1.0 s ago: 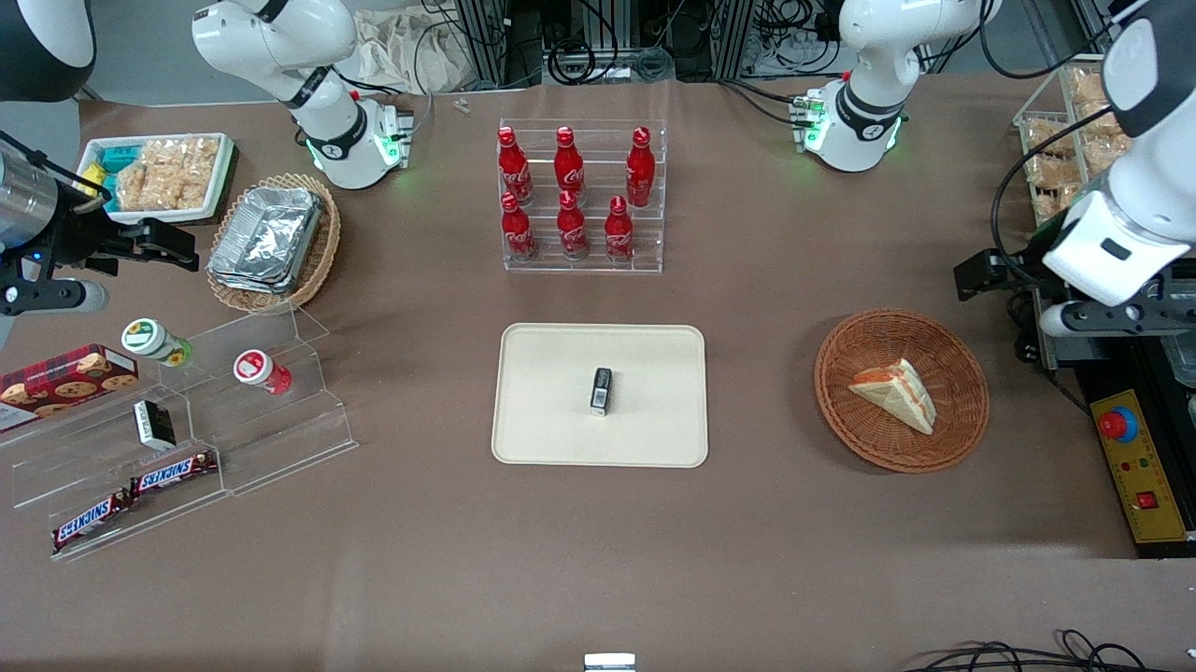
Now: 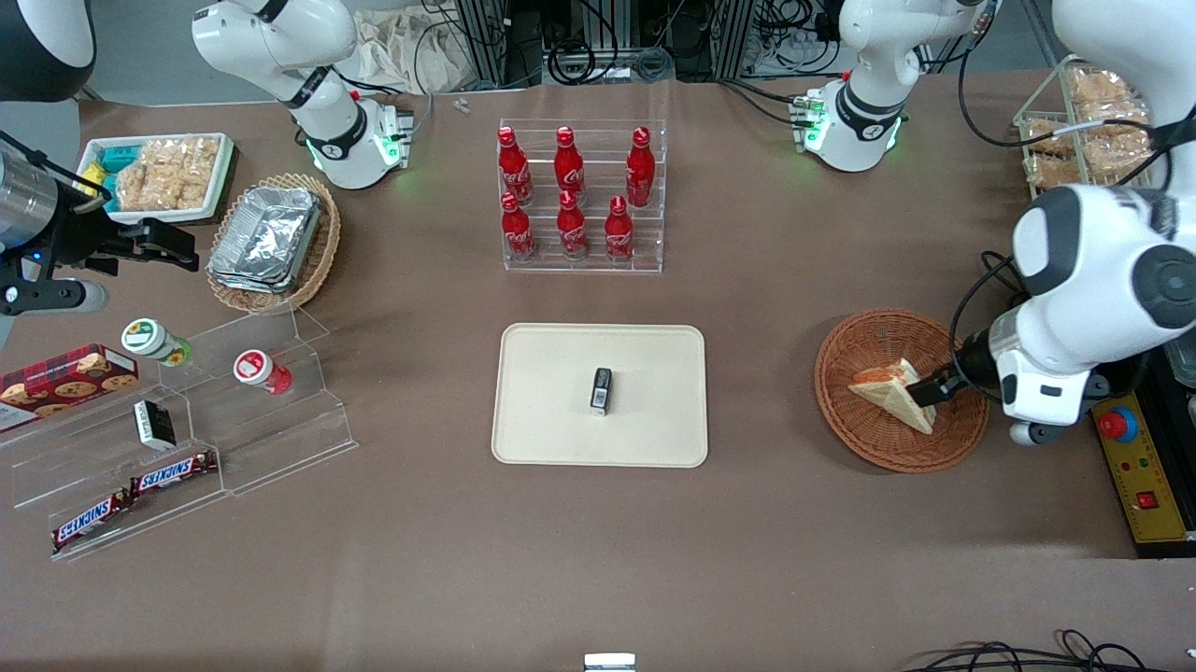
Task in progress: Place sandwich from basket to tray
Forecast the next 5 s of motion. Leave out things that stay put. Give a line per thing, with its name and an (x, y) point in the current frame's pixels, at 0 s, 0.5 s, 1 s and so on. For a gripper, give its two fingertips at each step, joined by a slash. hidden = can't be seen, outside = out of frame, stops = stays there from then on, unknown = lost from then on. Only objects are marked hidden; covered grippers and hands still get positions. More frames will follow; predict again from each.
triangular sandwich: (899, 392) (899, 392) (899, 392) (910, 390) (921, 388) (819, 373) (710, 382) (678, 398) stops
gripper: (919, 401)/(962, 367) (901, 399)/(931, 360) (901, 401)/(927, 361) (901, 398)/(909, 382) (923, 389)/(929, 379) (844, 336)/(856, 332) (699, 358)/(710, 357) (677, 384)/(687, 384) (670, 392)/(691, 393) (696, 399)/(753, 395) (801, 369)/(865, 358)

